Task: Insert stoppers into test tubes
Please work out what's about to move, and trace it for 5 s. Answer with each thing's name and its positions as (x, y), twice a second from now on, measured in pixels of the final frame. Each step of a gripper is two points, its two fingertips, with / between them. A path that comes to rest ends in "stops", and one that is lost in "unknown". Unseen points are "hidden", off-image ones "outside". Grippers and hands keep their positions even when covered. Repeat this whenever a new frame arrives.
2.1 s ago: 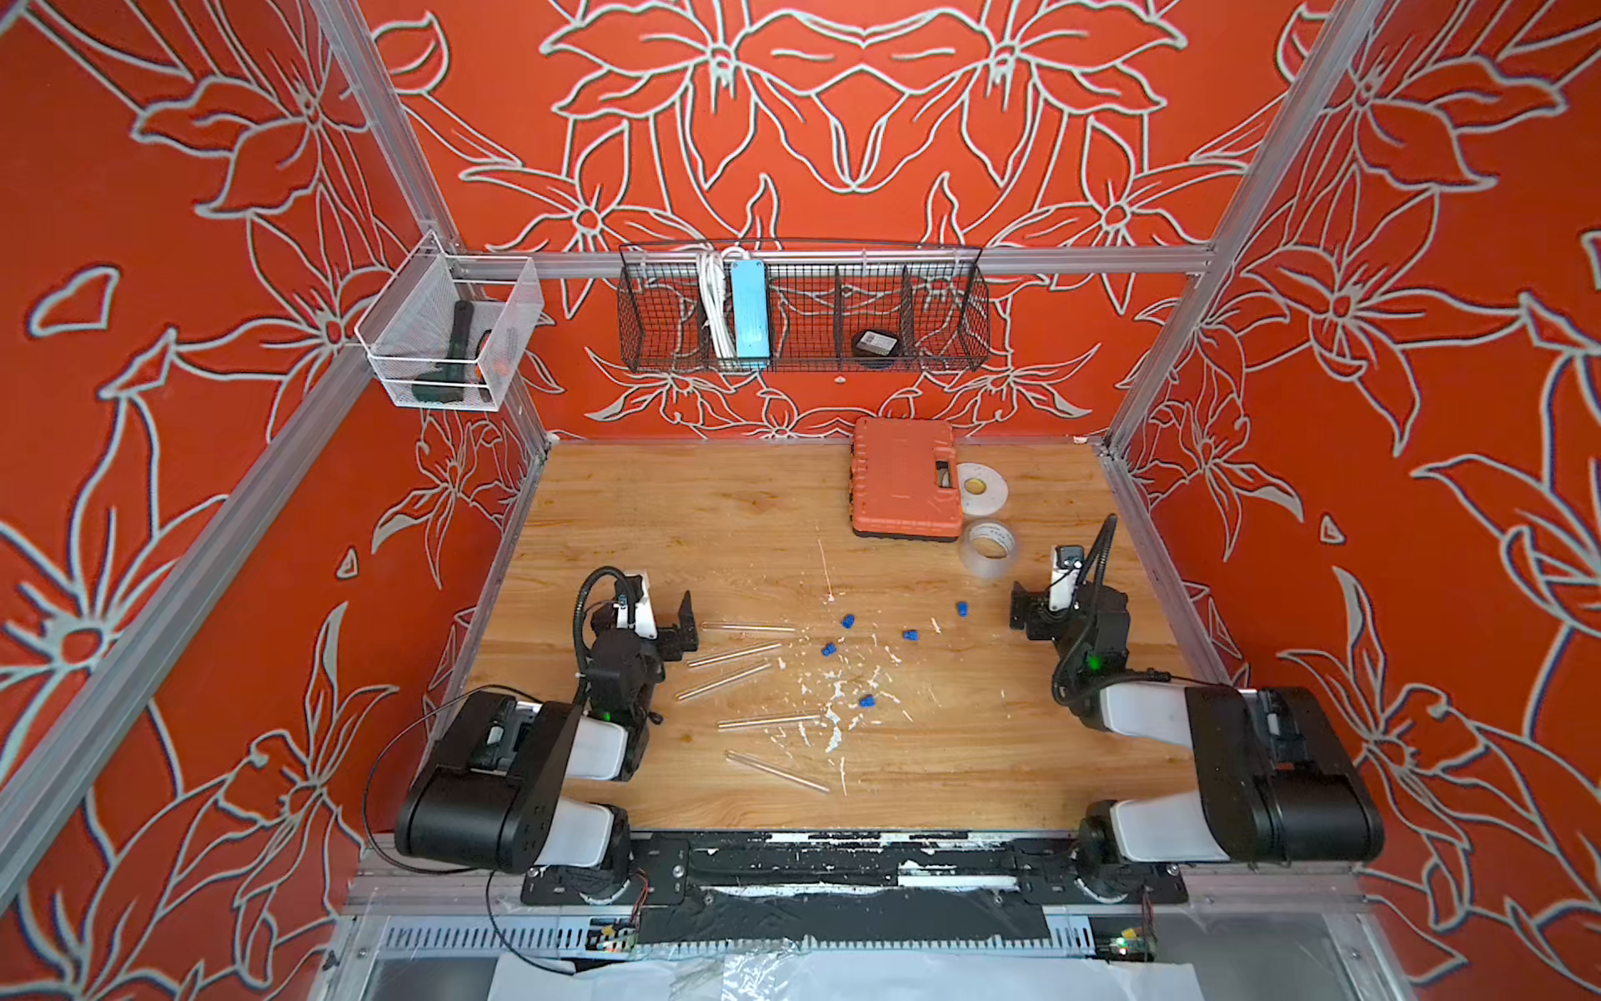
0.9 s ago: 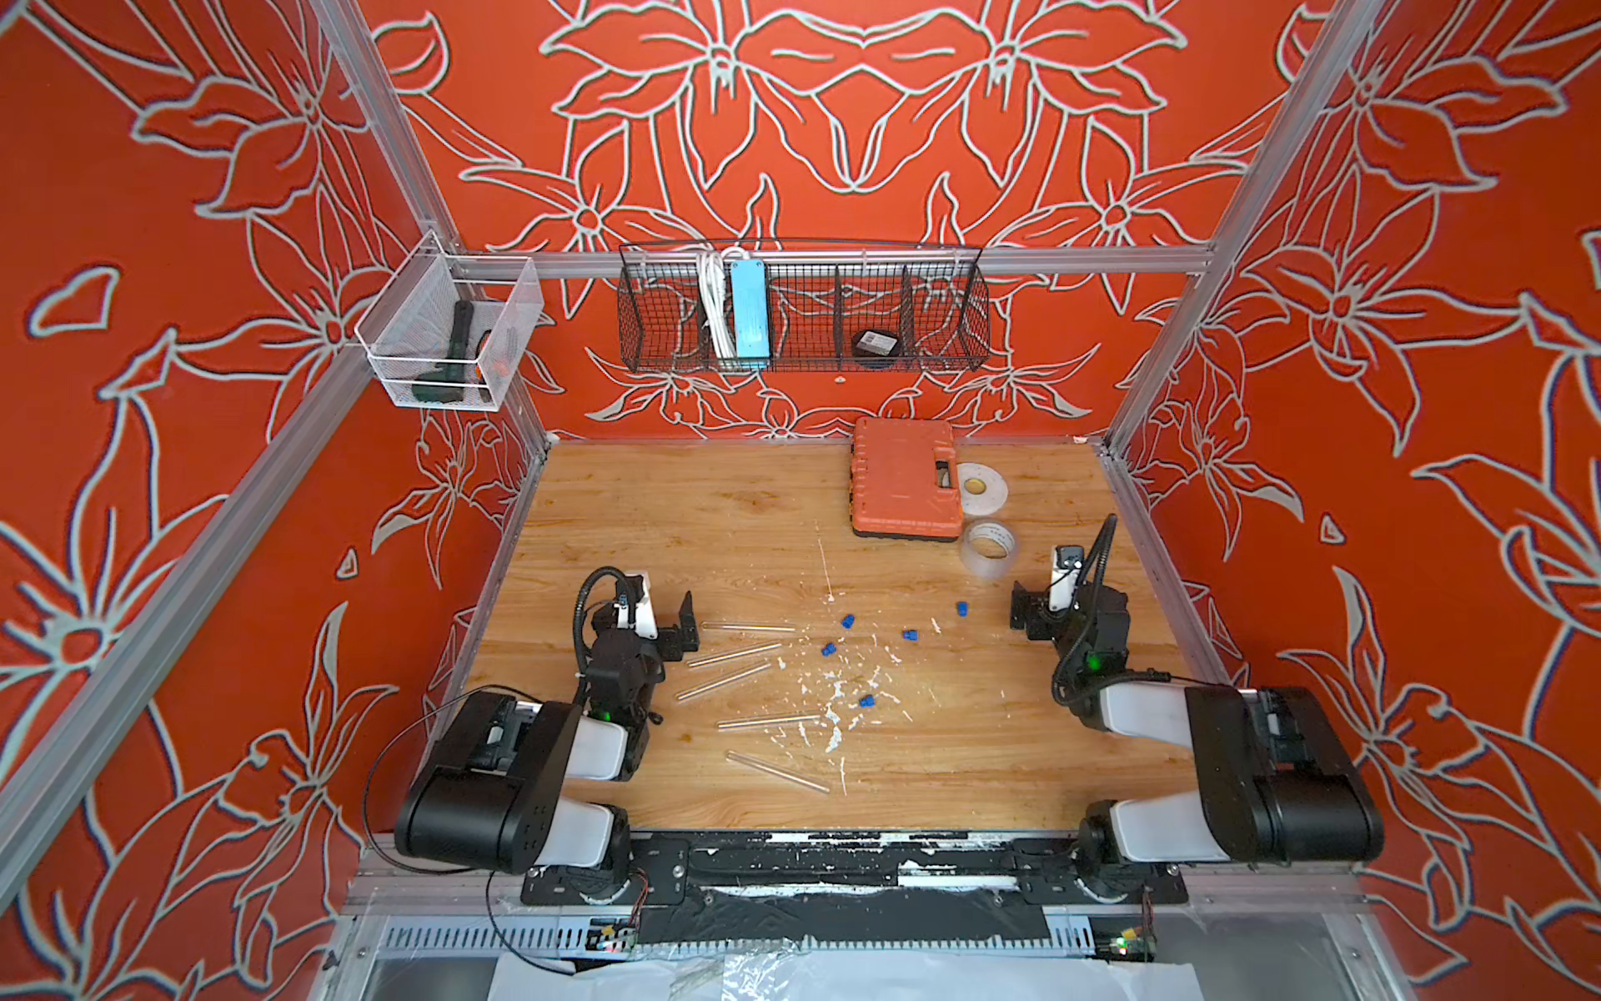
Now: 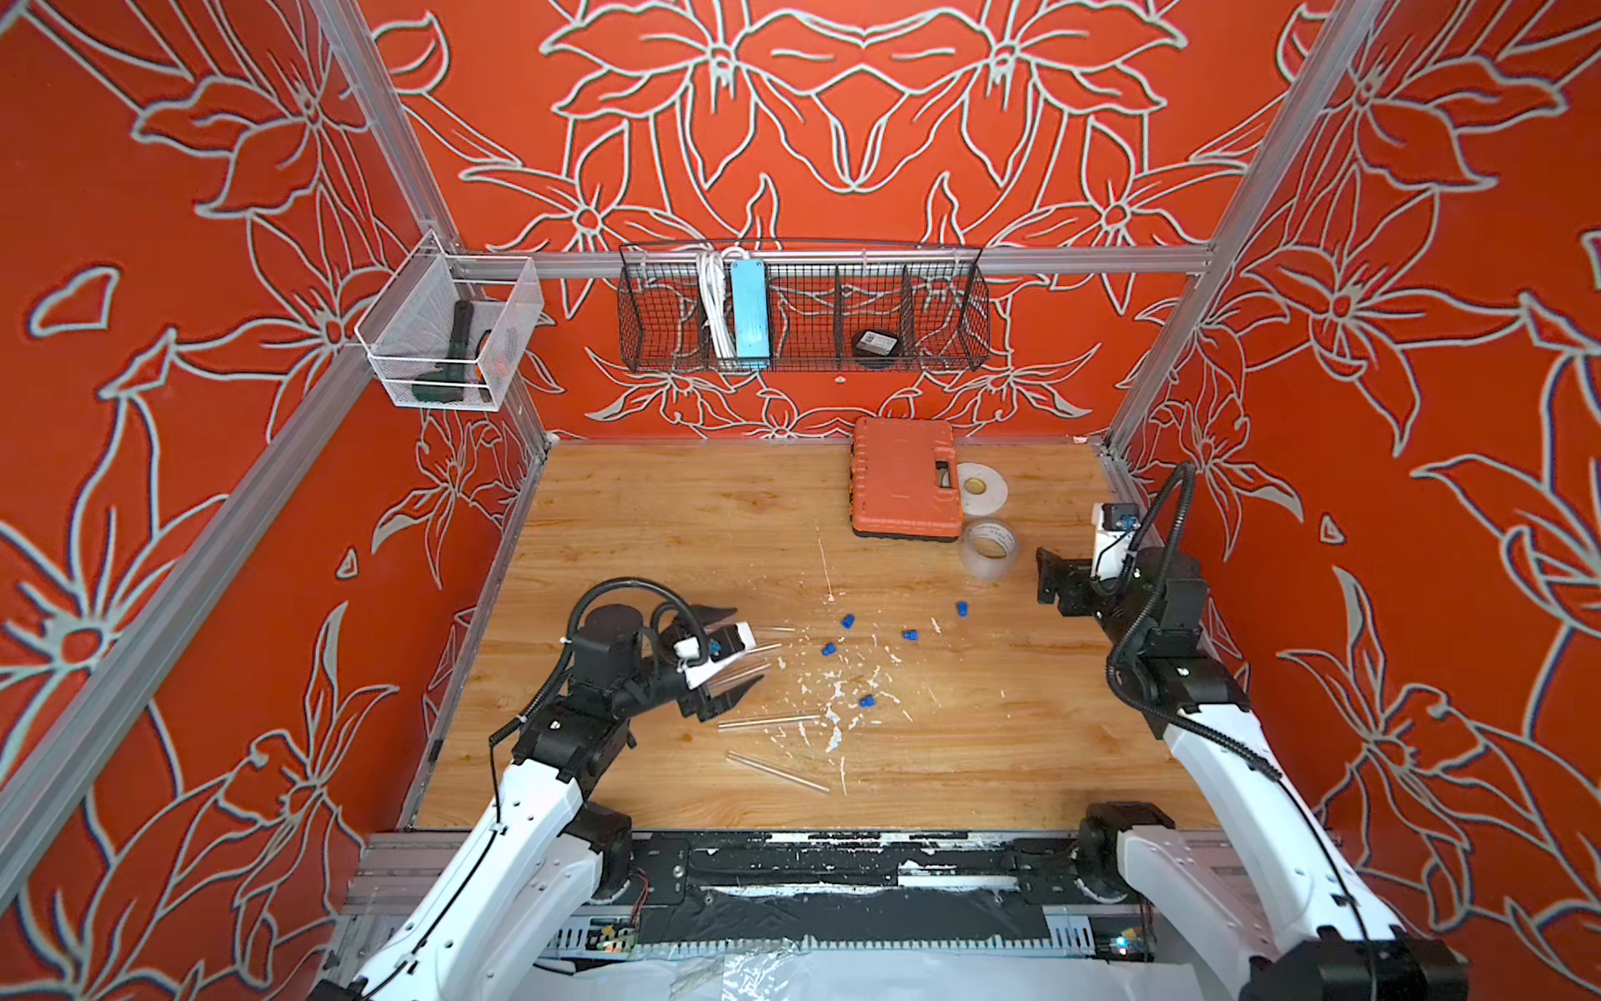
clear test tube: (778, 773) (778, 773) hidden hidden hidden hidden hidden hidden (809, 709) stops
left gripper: (738, 611)/(765, 673) (773, 736)/(760, 793) (774, 748)/(760, 797) (776, 759)/(761, 801) (776, 767)/(768, 793) (774, 772)/(769, 788) (781, 758)/(777, 773) (794, 732)/(792, 747) (809, 707)/(809, 722) stops
right gripper: (1038, 548)/(1081, 551) (1033, 561)/(1071, 563) (1035, 563)/(1072, 564) (1036, 566)/(1073, 566) (1037, 566)/(1075, 567) (1038, 569)/(1076, 570) (1027, 577)/(1059, 590) (995, 604)/(1014, 629) (910, 678)/(917, 687) (866, 687)/(869, 702) (861, 691)/(861, 703)

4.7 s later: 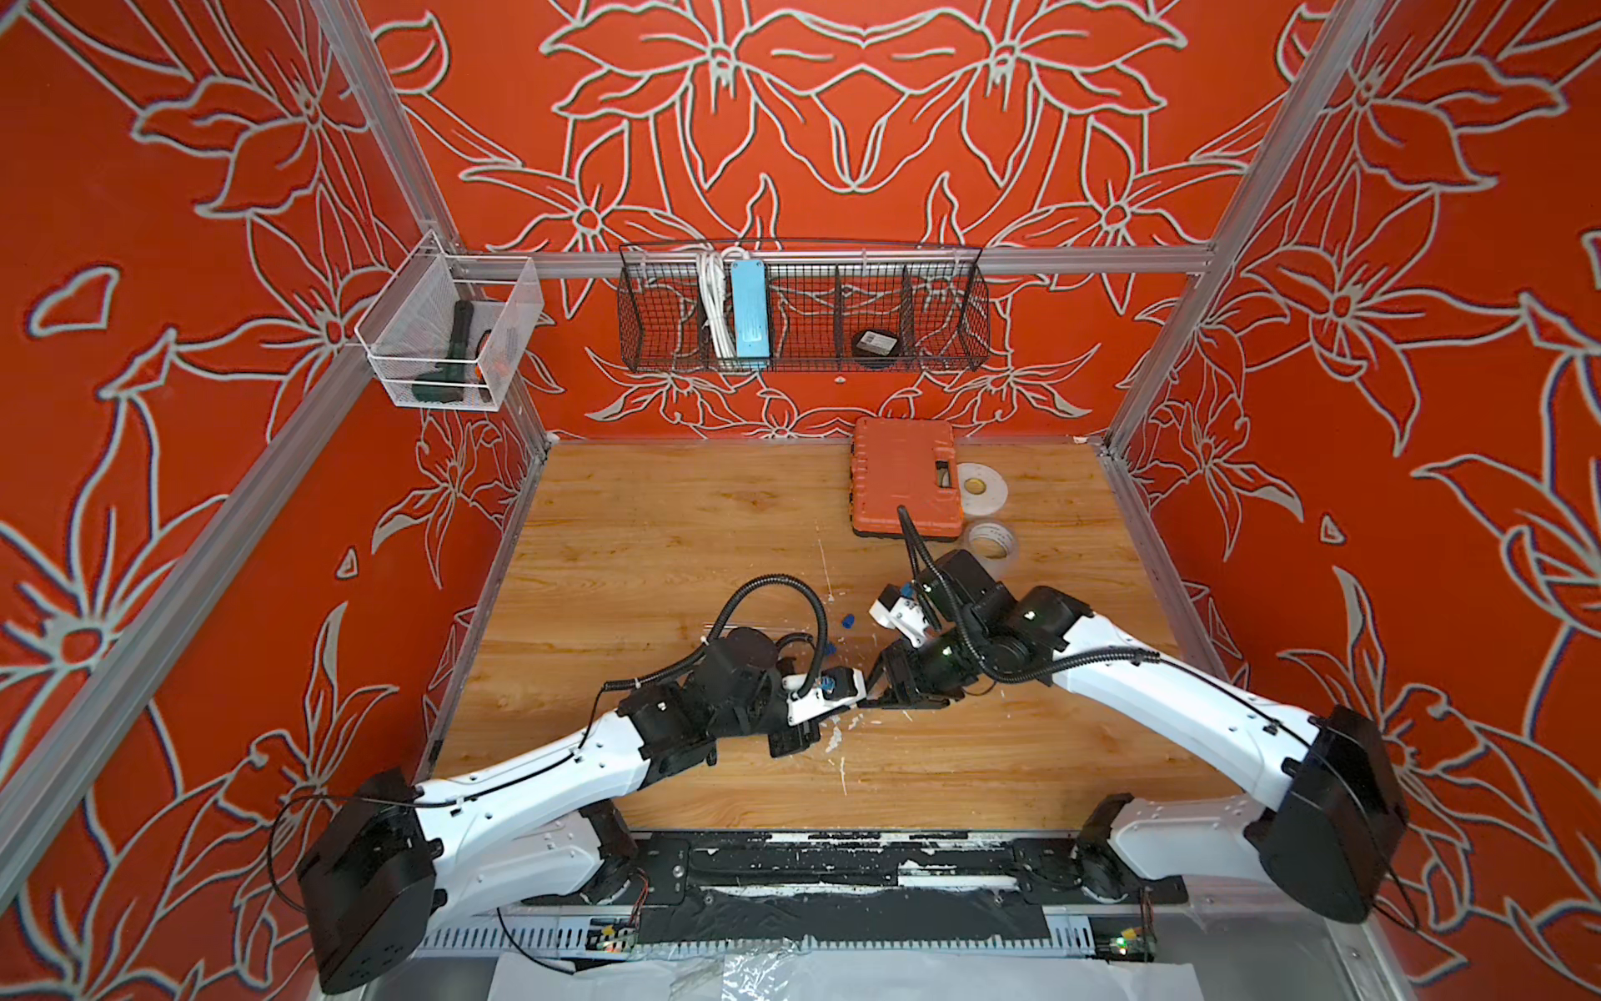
clear test tube: (810, 701) (813, 698) (814, 702) (816, 706) (814, 704) (811, 693) (789, 641) (774, 611) stops
left gripper: (810, 698)/(810, 713) (813, 696)/(813, 711) (812, 698)/(814, 713) (810, 701)/(816, 716) (808, 699)/(813, 714) (804, 691)/(810, 706) (772, 651)/(782, 662) (752, 628)/(764, 636) stops
right gripper: (861, 688)/(861, 706) (861, 693)/(861, 701) (858, 691)/(859, 699) (856, 688)/(858, 698) (853, 690)/(857, 700) (850, 673)/(857, 681) (879, 667)/(889, 667) (892, 682)/(902, 672) (883, 701)/(887, 682) (875, 715)/(875, 691) (873, 713)/(873, 693)

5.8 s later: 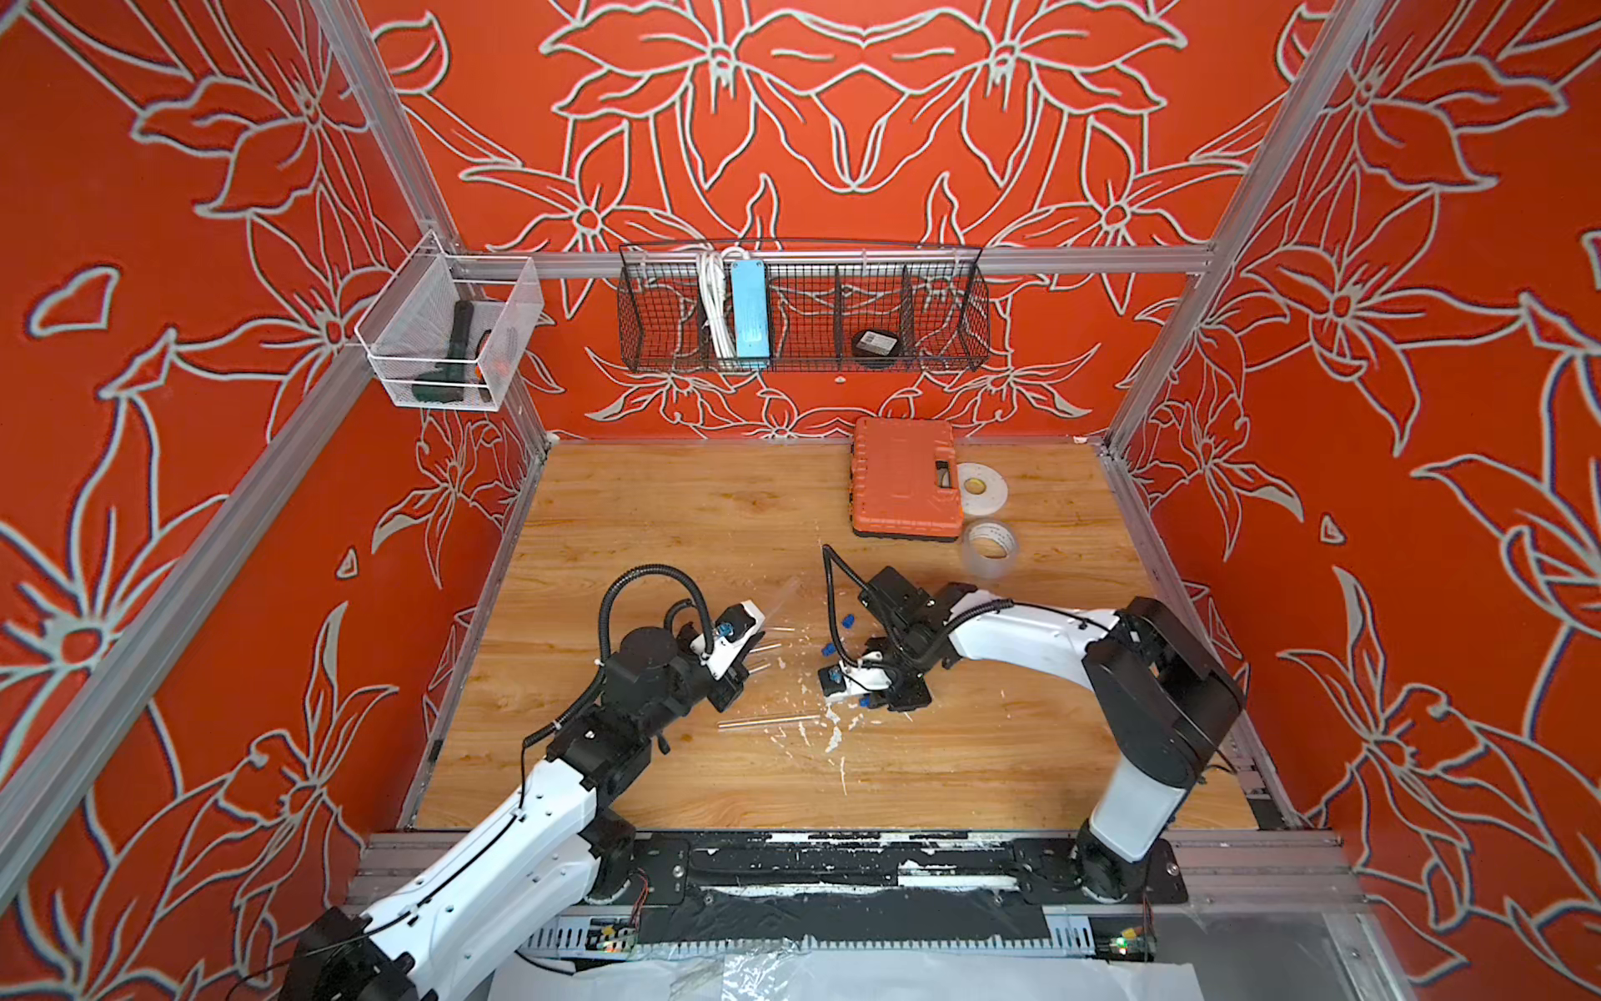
clear test tube: (765, 616) (777, 646) (789, 676) (800, 706) (803, 706) (804, 705) (805, 702) (805, 697) (808, 700) (815, 699) (805, 662)
blue stopper: (866, 701) (873, 703) (881, 706) (888, 708) (869, 711) (863, 710) (861, 708) (861, 707) (866, 711) (871, 701) (842, 622)
left gripper: (745, 631)/(758, 638) (760, 647)/(767, 660) (776, 664)/(776, 682) (791, 681)/(785, 703) (793, 681)/(788, 703) (795, 680)/(787, 703) (793, 676)/(785, 699) (792, 670)/(783, 692) (797, 673)/(790, 696) (809, 677)/(806, 698) (804, 650)/(817, 665)
right gripper: (870, 708)/(870, 696) (877, 712)/(877, 698) (884, 715)/(884, 701) (891, 718)/(891, 703) (874, 721)/(874, 706) (865, 720)/(865, 705) (862, 718)/(862, 703) (861, 717)/(861, 702) (857, 694)/(861, 671) (858, 638)/(868, 605) (880, 592)/(880, 582)

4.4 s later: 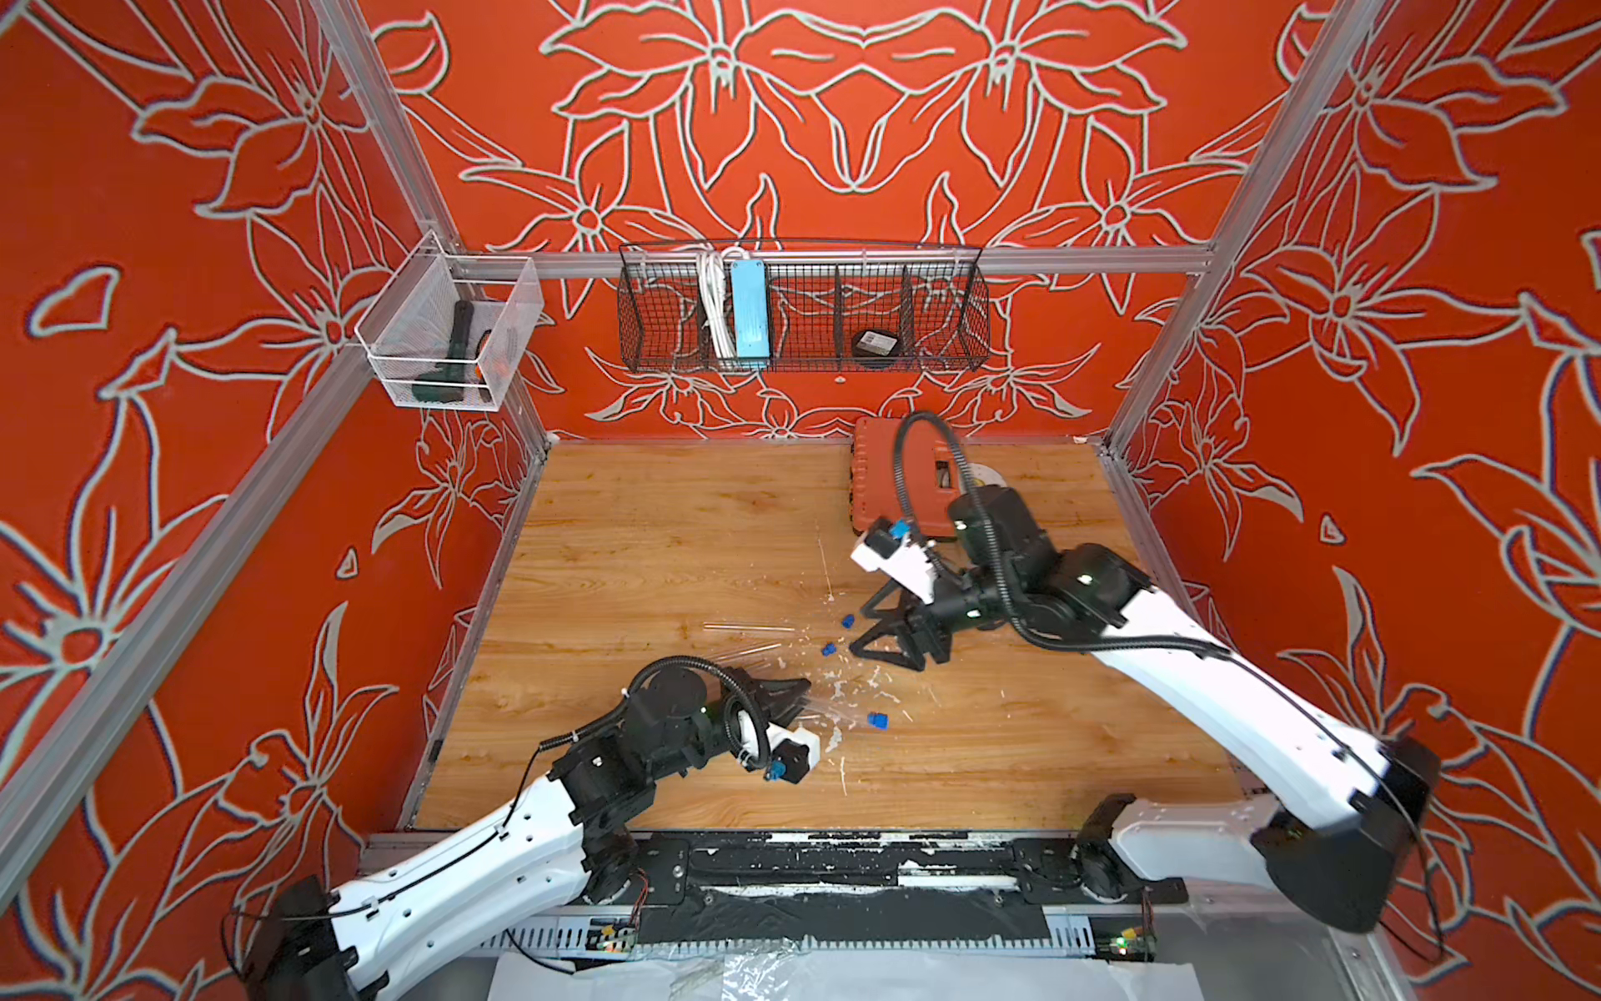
clear test tube: (818, 708) (805, 663) (803, 656) (800, 653) (802, 654) (805, 655) (808, 656) (810, 654) (812, 659) stops
blue stopper: (878, 721) (843, 623) (838, 616) (835, 613) (834, 614) (835, 615) (836, 616) (838, 616) (838, 620) stops
left gripper: (810, 683)/(803, 706) (803, 651)/(816, 666) (805, 648)/(821, 663) (805, 648)/(821, 663) (807, 648)/(823, 663) (810, 648)/(828, 662) (813, 648)/(833, 661) (815, 644)/(837, 656) (816, 649)/(838, 662) stops
right gripper: (850, 651)/(863, 611) (888, 588)/(888, 581) (848, 608)/(845, 588) (840, 614)/(837, 596) (837, 619)/(833, 602) (836, 620)/(833, 604) (836, 621)/(833, 606) (838, 619)/(835, 604) (838, 622)/(836, 609) stops

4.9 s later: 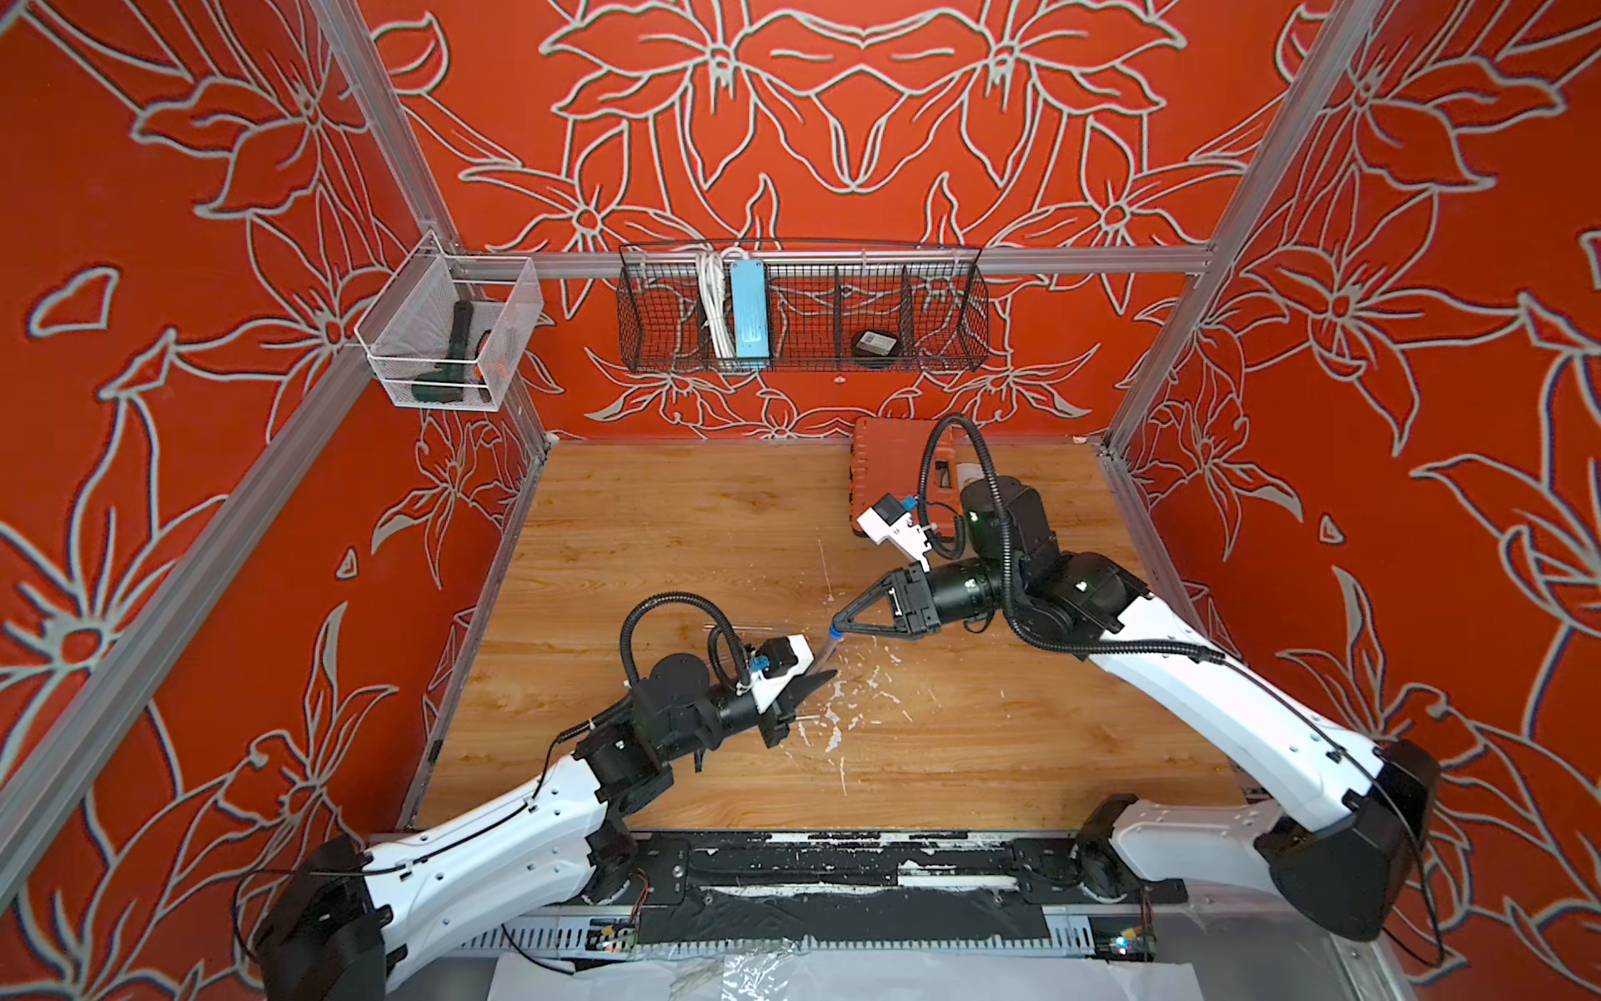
clear test tube: (810, 668) (810, 670) (810, 672) (810, 669) (805, 650) (783, 591) (777, 550) (779, 551) (781, 558) stops
blue stopper: (836, 628) (836, 630) (836, 632) (836, 629) (830, 612) (811, 556) (811, 525) (815, 531) (819, 540) stops
left gripper: (816, 661)/(838, 671) (816, 662)/(838, 674) (816, 665)/(838, 677) (814, 660)/(836, 672) (809, 640)/(834, 651) (780, 592)/(798, 604) (764, 563)/(777, 576) stops
right gripper: (836, 631)/(833, 618) (836, 632)/(833, 620) (836, 635)/(833, 624) (836, 632)/(833, 620) (886, 587)/(885, 578) (935, 597)/(938, 590) (955, 616)/(960, 606) (957, 628)/(962, 618) (958, 639)/(963, 629) stops

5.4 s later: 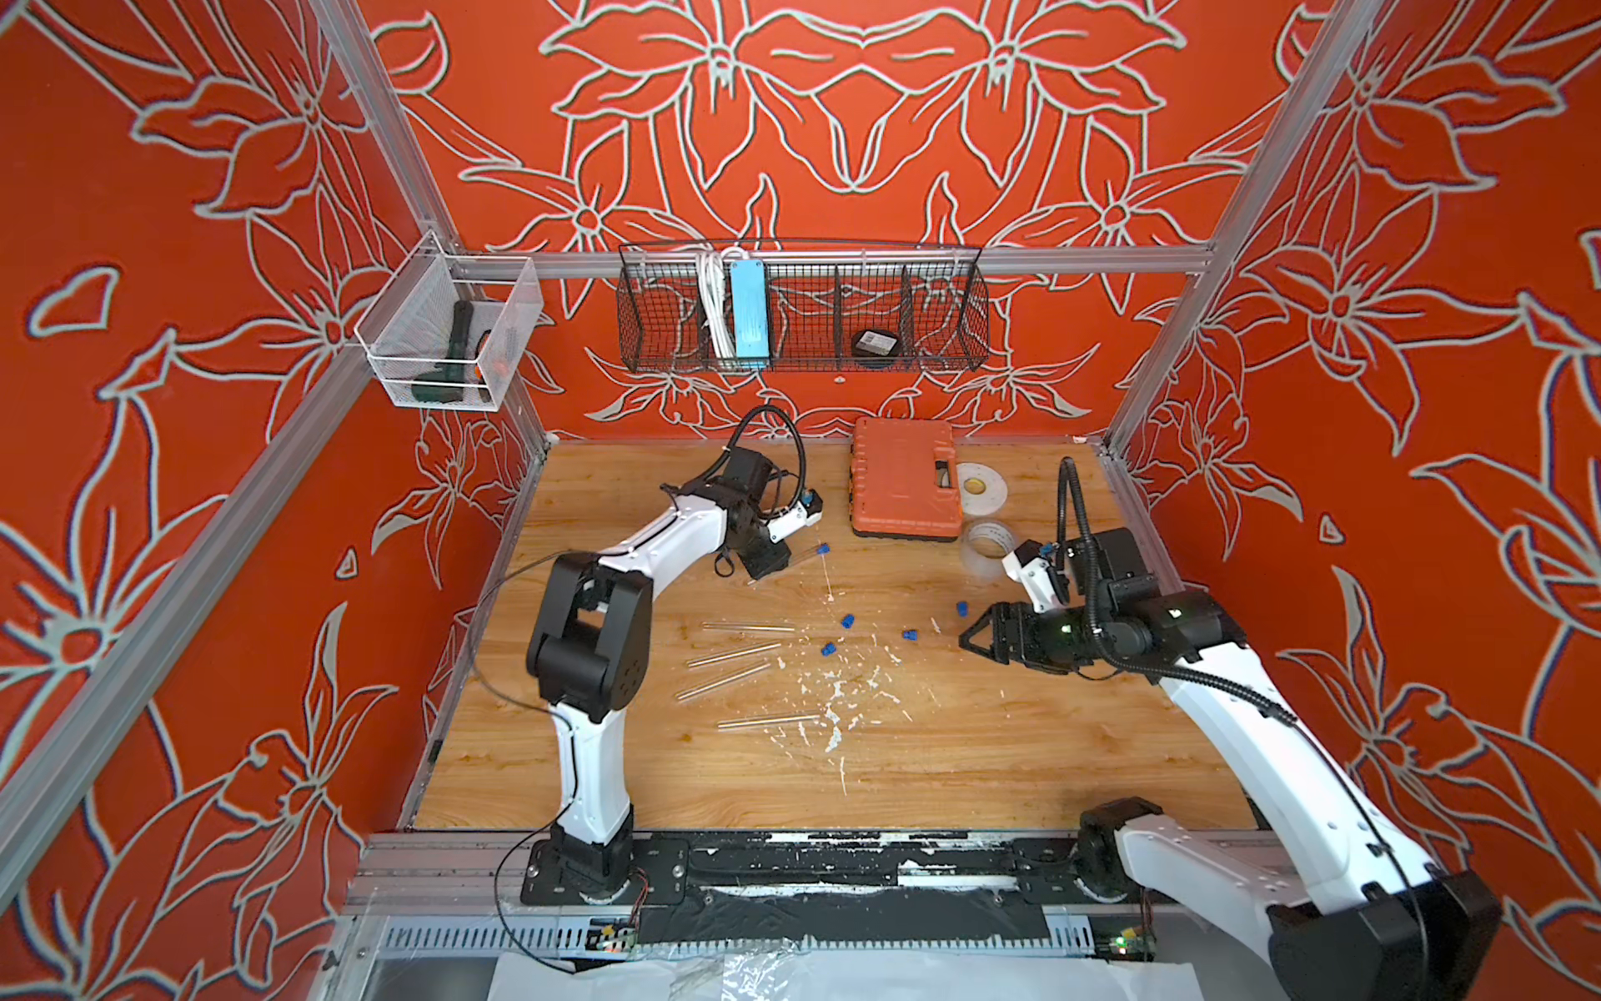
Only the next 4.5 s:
clear test tube: (771, 721) (771, 721) (771, 721) (771, 721) (771, 721) (773, 721) (781, 701) (790, 681) (795, 671) (798, 668)
left gripper: (768, 543)/(788, 566) (760, 637)/(768, 677) (757, 697)/(757, 743) (760, 705)/(760, 741) (761, 712)/(761, 736) (763, 718)/(763, 733) (775, 698)/(776, 713) (786, 679)/(788, 694) (793, 668)/(795, 683) (796, 666)/(798, 681)
right gripper: (958, 643)/(963, 633) (958, 637)/(963, 627) (959, 634)/(964, 624) (961, 637)/(966, 627) (961, 639)/(966, 629) (963, 641)/(968, 631) (915, 656)/(918, 646) (867, 672)/(868, 662) (844, 675)/(846, 663) (841, 668)/(843, 658)

